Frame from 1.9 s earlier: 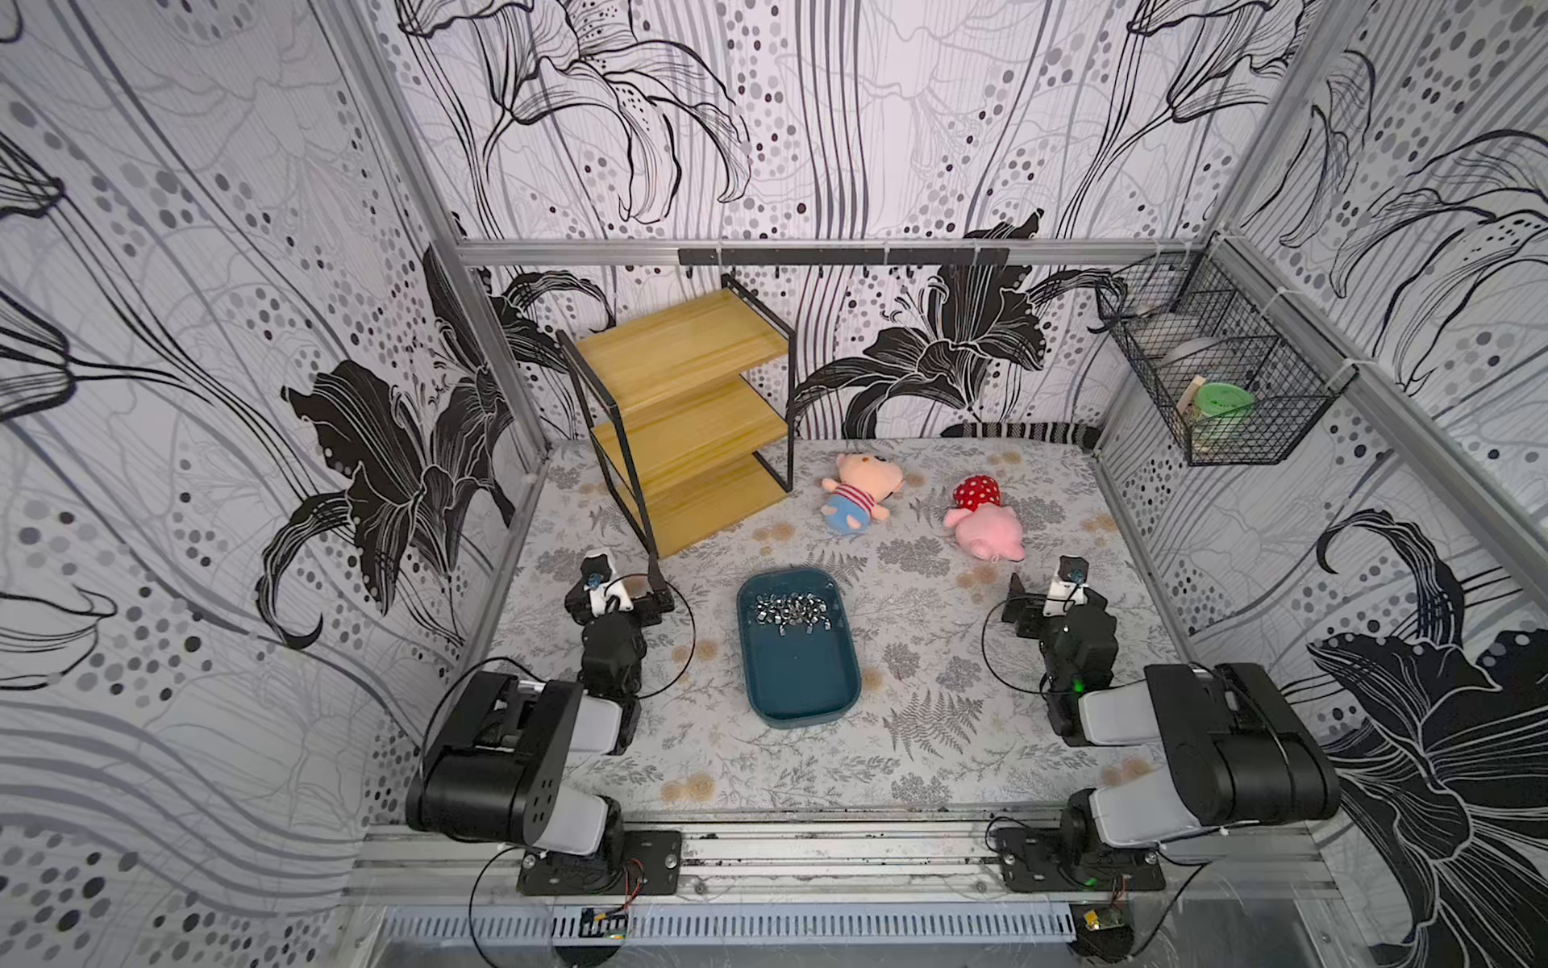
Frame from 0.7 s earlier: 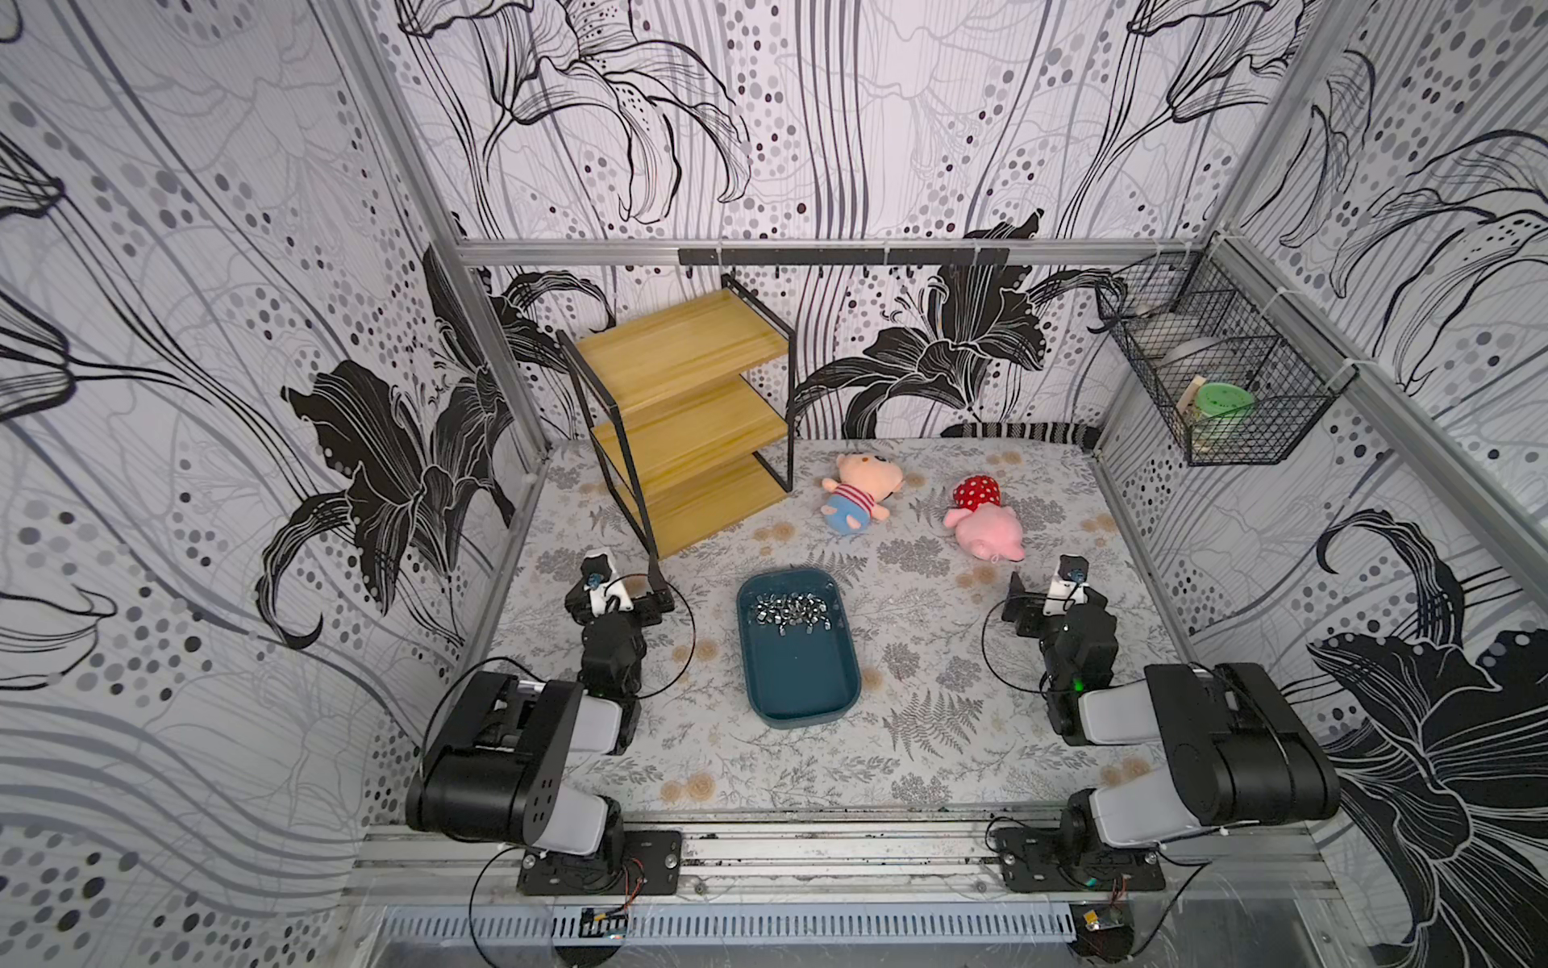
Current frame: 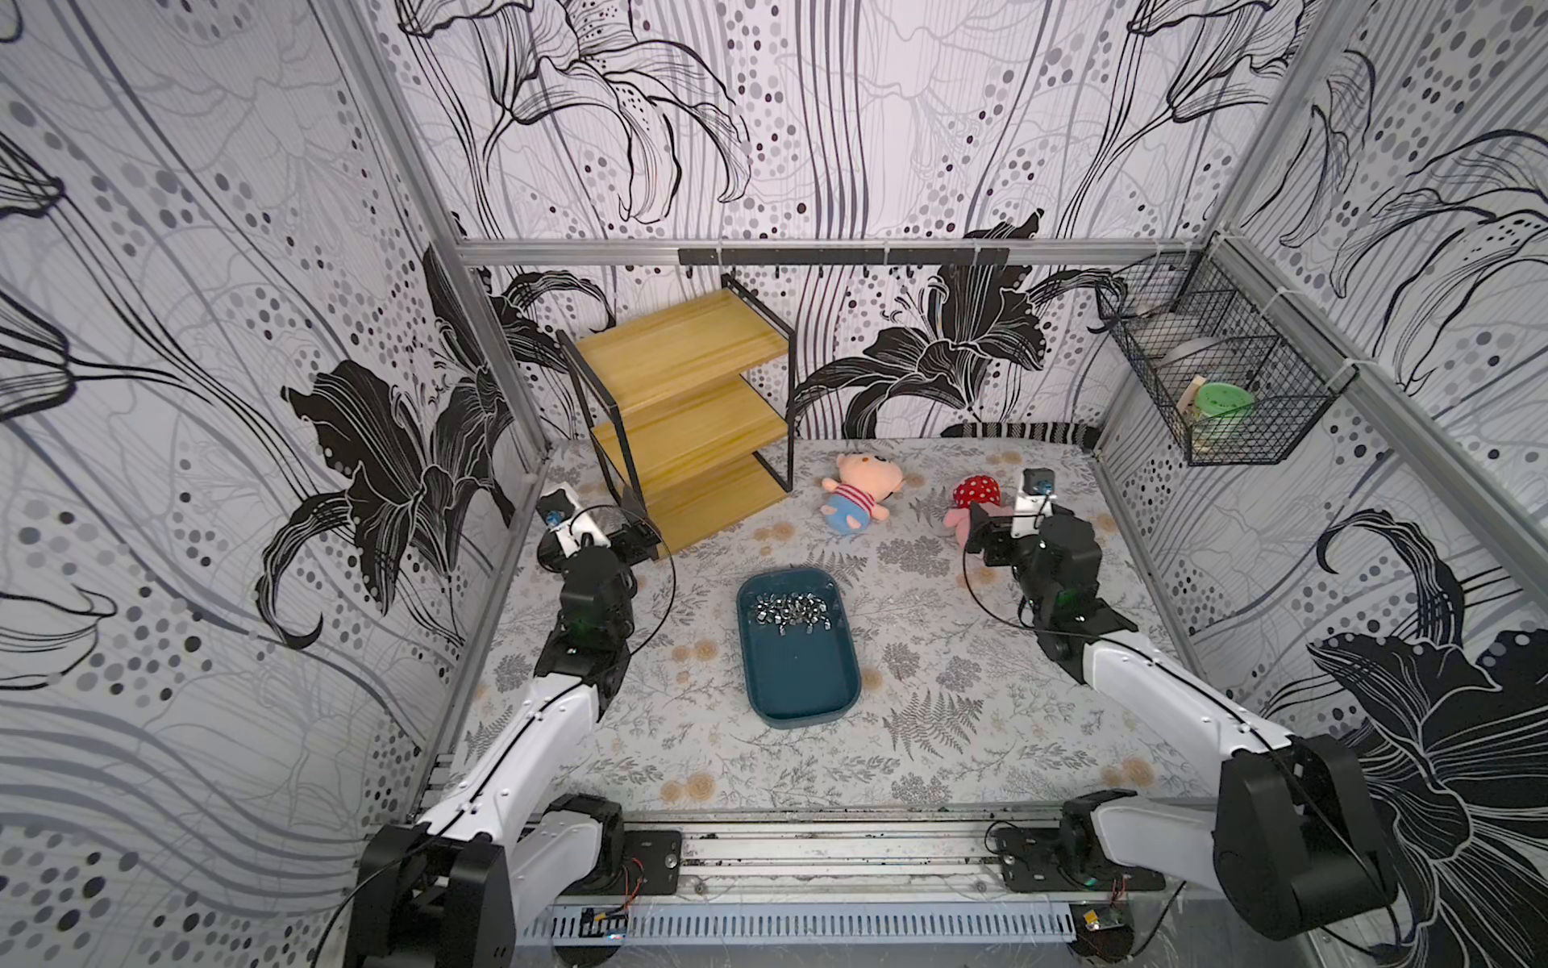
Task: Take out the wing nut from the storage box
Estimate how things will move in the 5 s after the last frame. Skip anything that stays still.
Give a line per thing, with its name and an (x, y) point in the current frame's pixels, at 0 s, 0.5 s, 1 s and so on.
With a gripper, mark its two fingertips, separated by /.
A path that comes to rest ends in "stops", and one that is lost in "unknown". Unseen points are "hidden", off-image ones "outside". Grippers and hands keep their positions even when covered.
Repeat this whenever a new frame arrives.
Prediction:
robot's left gripper: (569, 517)/(630, 491) (622, 549)/(680, 526) (636, 597)/(693, 574) (634, 600)/(690, 574) stops
robot's right gripper: (974, 506)/(1034, 504) (807, 571)/(854, 542) (771, 630)/(801, 608) (758, 618)/(775, 606) (760, 617)/(768, 612) stops

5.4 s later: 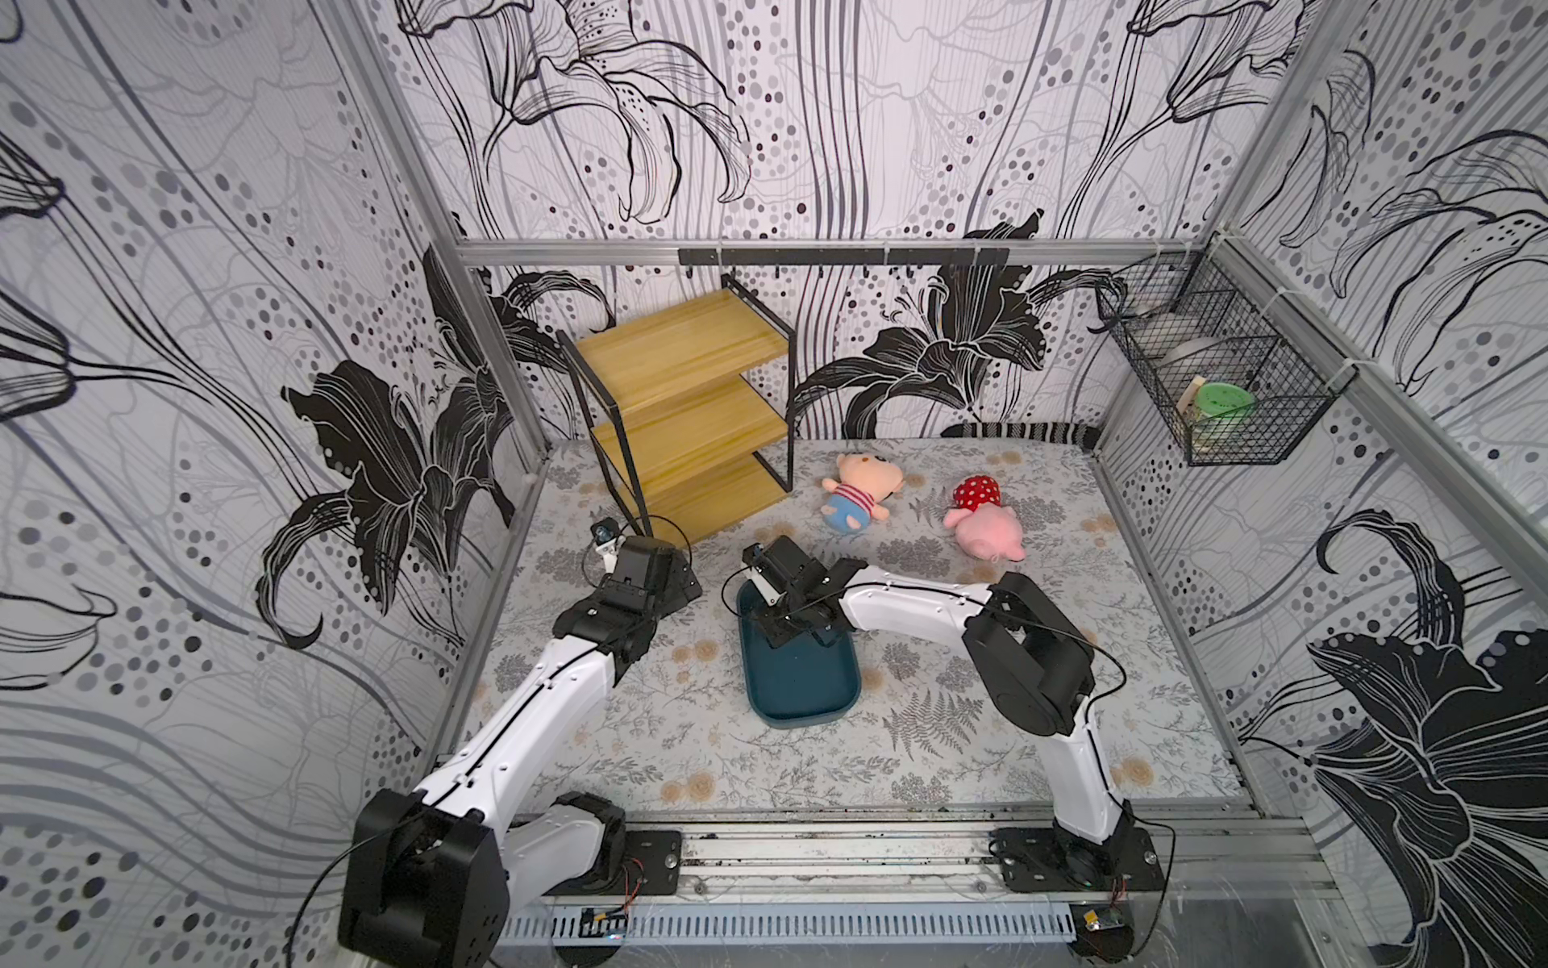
robot's left gripper: (622, 598)/(680, 569) (634, 591)/(691, 564) (660, 588)/(717, 566) (673, 586)/(730, 567) (674, 587)/(731, 567) (674, 587)/(731, 566) (673, 587)/(730, 566) (661, 598)/(717, 573) (649, 604)/(704, 576) stops
robot's right gripper: (766, 623)/(769, 621) (763, 607)/(766, 605) (814, 597)/(818, 595) (890, 620)/(893, 619) (890, 632)/(893, 631) (889, 639)/(900, 636) (875, 608)/(896, 602) (788, 606)/(804, 596) (777, 626)/(792, 617) stops

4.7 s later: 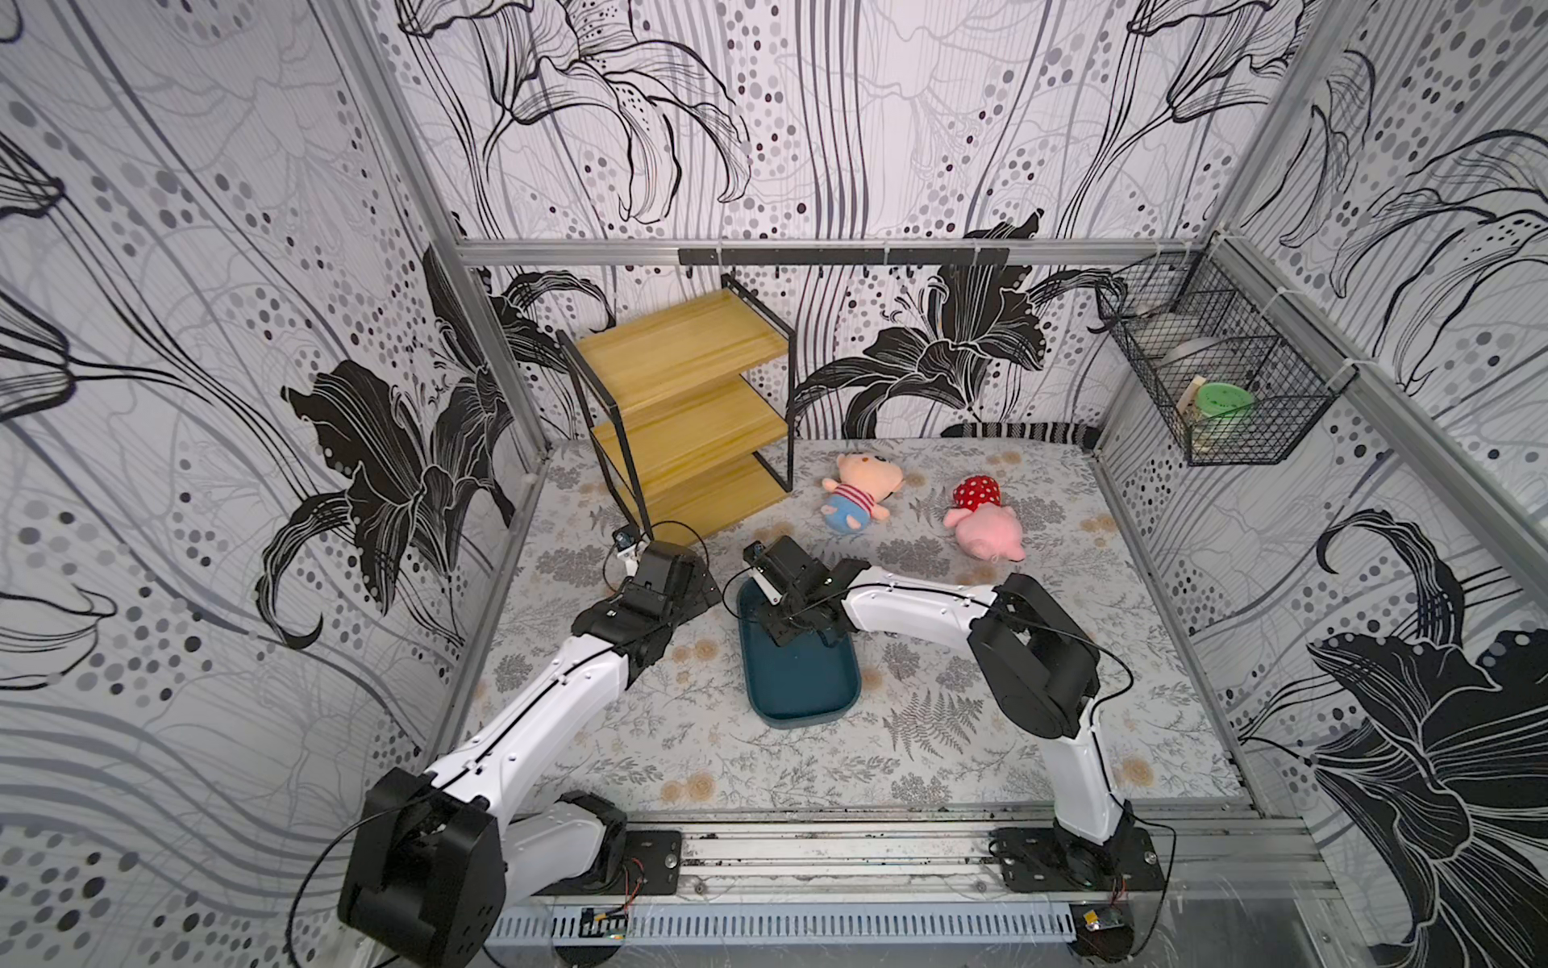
robot's left gripper: (648, 604)/(702, 576) (648, 604)/(702, 576) (648, 604)/(702, 576) (649, 604)/(703, 576) (649, 604)/(703, 575) (649, 604)/(703, 575) (654, 595)/(707, 567) (674, 589)/(729, 566) (683, 588)/(737, 566) (654, 593)/(707, 564) (647, 598)/(699, 567)
robot's right gripper: (767, 621)/(781, 611) (772, 618)/(786, 608) (772, 622)/(784, 613) (770, 620)/(781, 612) (768, 614)/(771, 612) (772, 605)/(774, 604) (781, 599)/(783, 597) (854, 581)/(855, 580) (849, 599)/(858, 594) (777, 622)/(789, 612) (756, 621)/(769, 611)

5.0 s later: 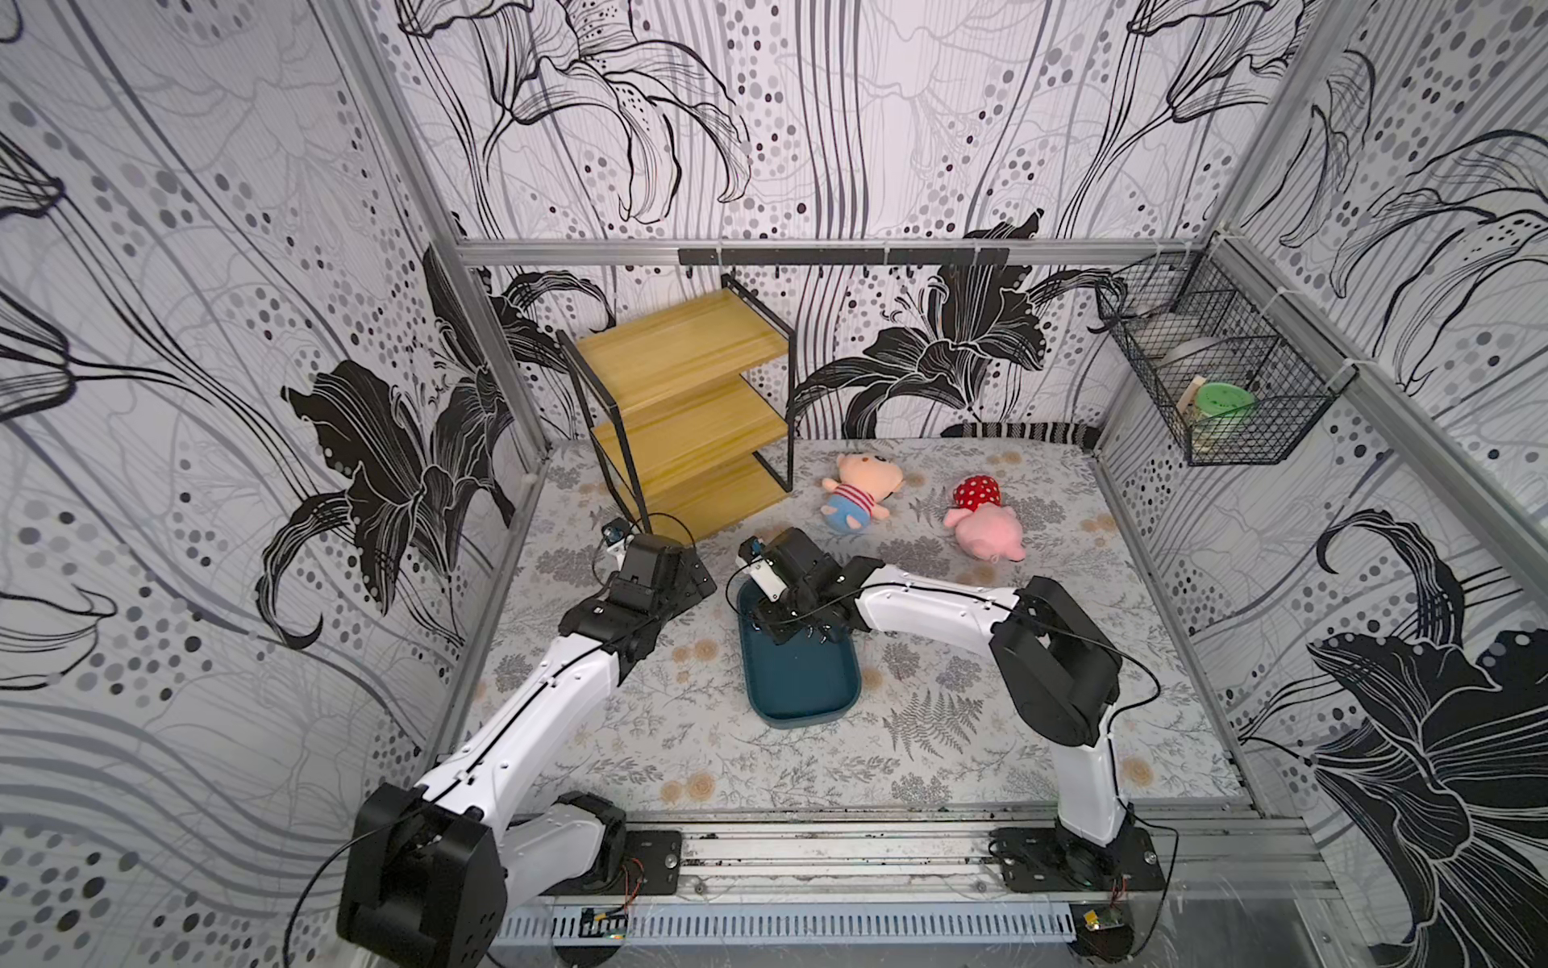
robot's right gripper: (756, 620)/(768, 610) (756, 627)/(768, 618) (762, 627)/(766, 624) (766, 622)/(769, 619) (809, 585)/(813, 583) (901, 604)/(905, 603) (906, 624)/(910, 623) (907, 631)/(911, 630) (905, 634)/(908, 633) (902, 635)/(915, 631) (853, 576)/(868, 570)

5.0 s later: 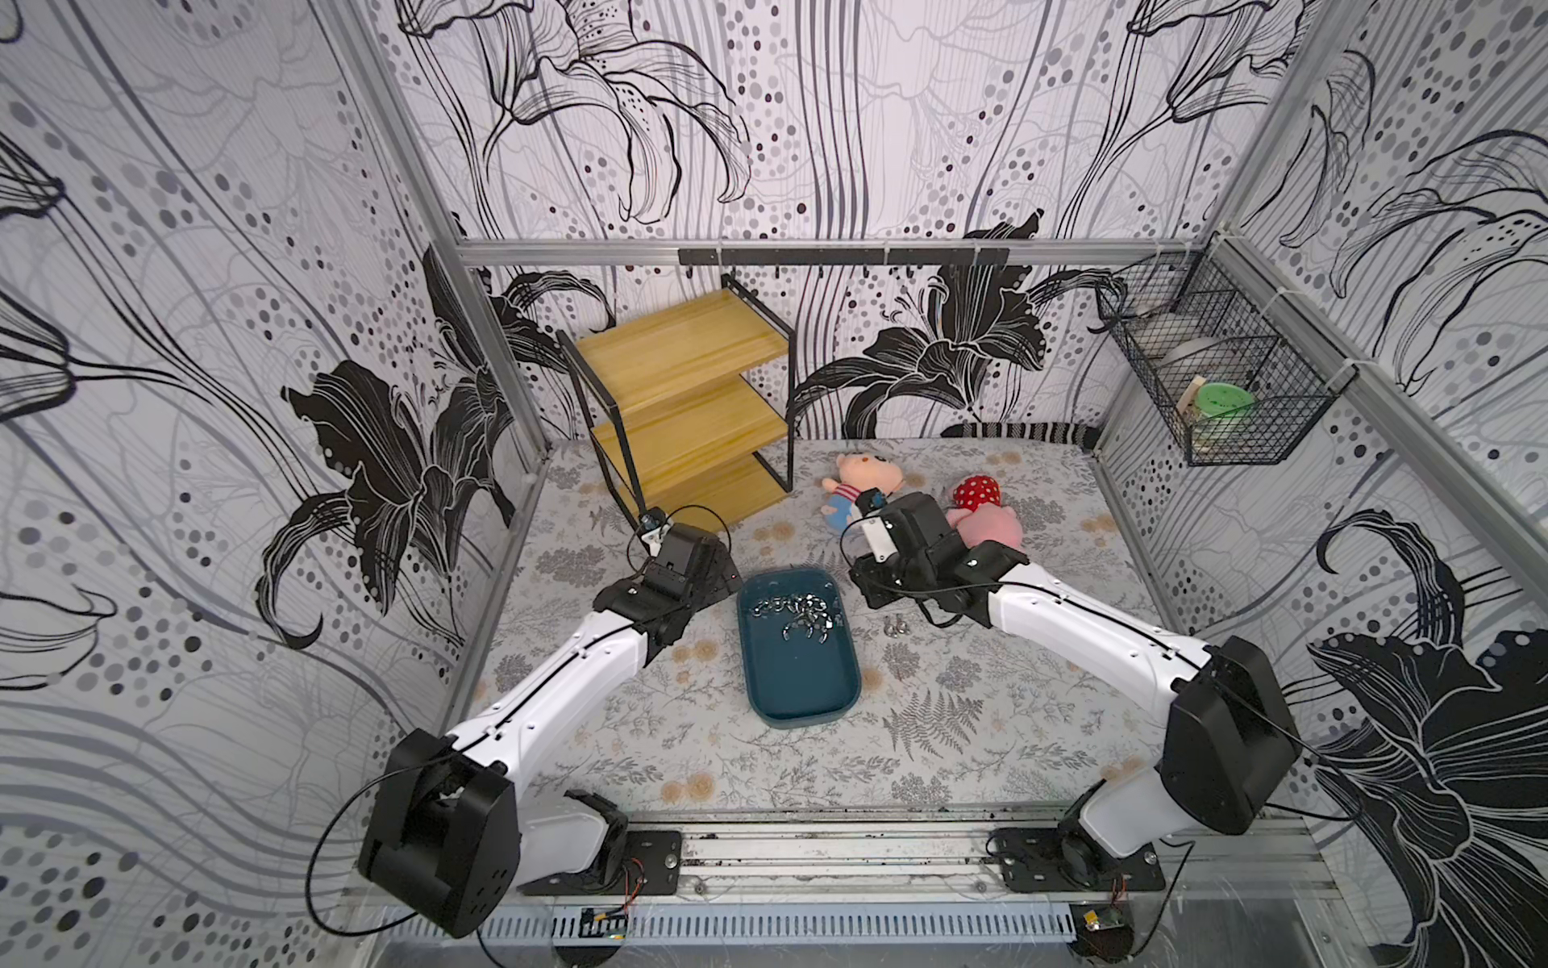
robot's left gripper: (672, 589)/(726, 564) (667, 596)/(721, 570) (666, 598)/(719, 571) (664, 598)/(718, 572) (662, 597)/(716, 571) (657, 595)/(711, 568) (654, 598)/(708, 572) stops
robot's right gripper: (853, 576)/(868, 570) (781, 608)/(795, 600) (780, 606)/(799, 602) (783, 625)/(804, 623) (778, 626)/(797, 625) (771, 623)/(791, 621) (775, 622)/(787, 621) (779, 621)/(782, 621) (778, 617)/(785, 617) (767, 629)/(786, 607) (772, 648)/(781, 620)

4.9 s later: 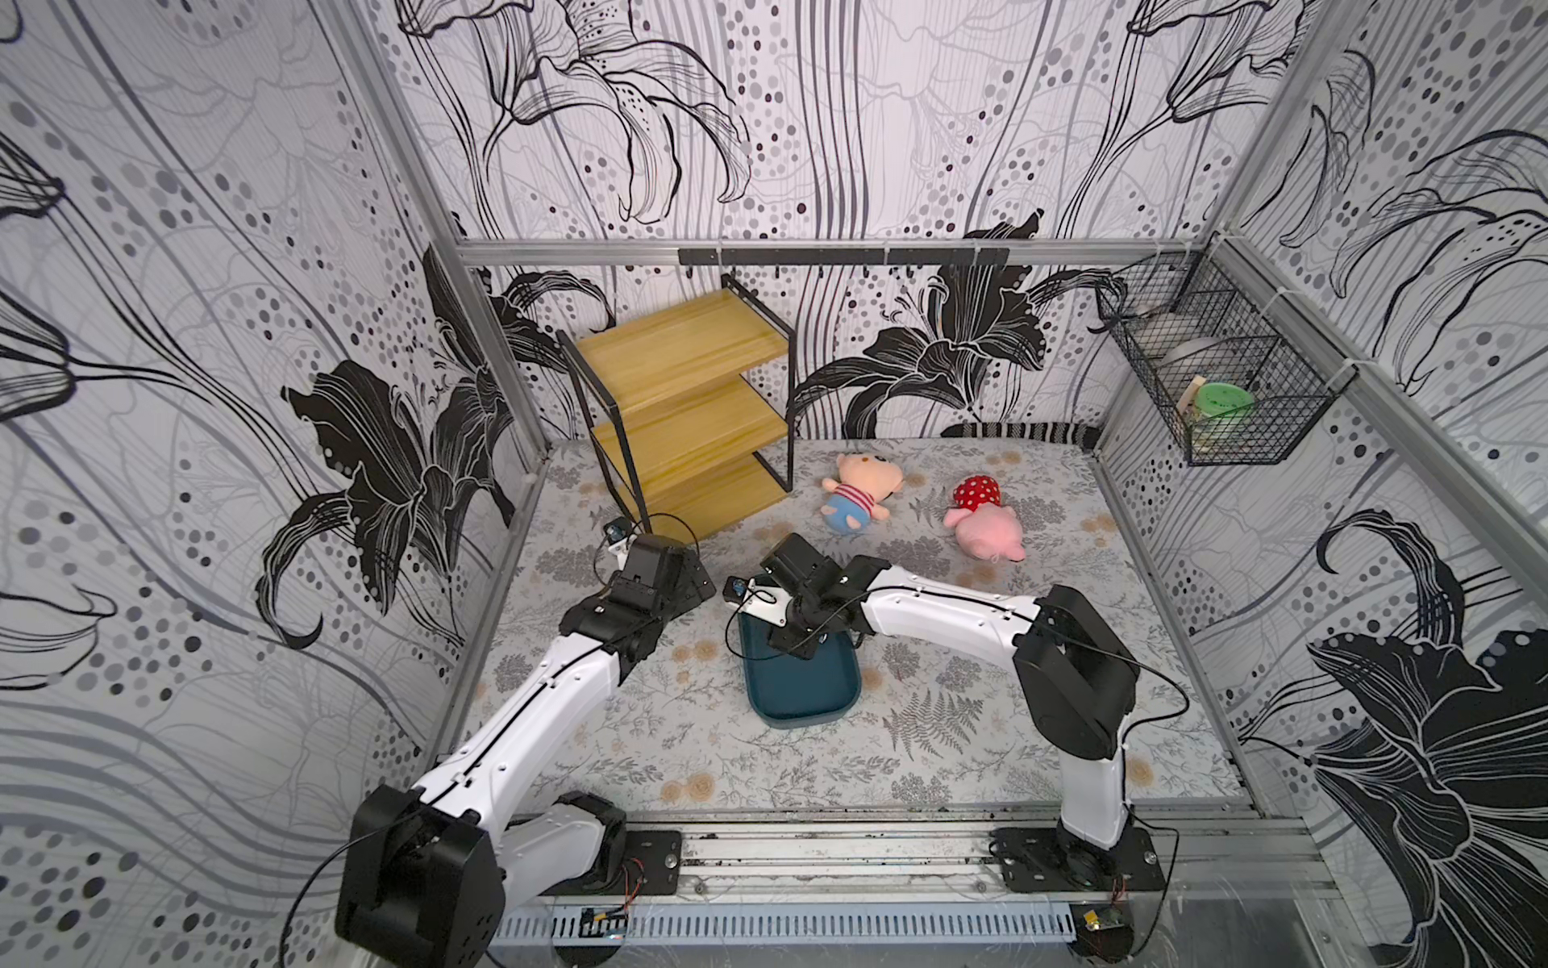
robot's right gripper: (771, 644)/(780, 616) (781, 650)/(788, 625) (782, 650)/(788, 627) (780, 644)/(782, 635) (782, 635)/(784, 632) (791, 602)/(792, 599) (848, 568)/(851, 566) (912, 602)/(915, 600) (921, 627)/(924, 625) stops

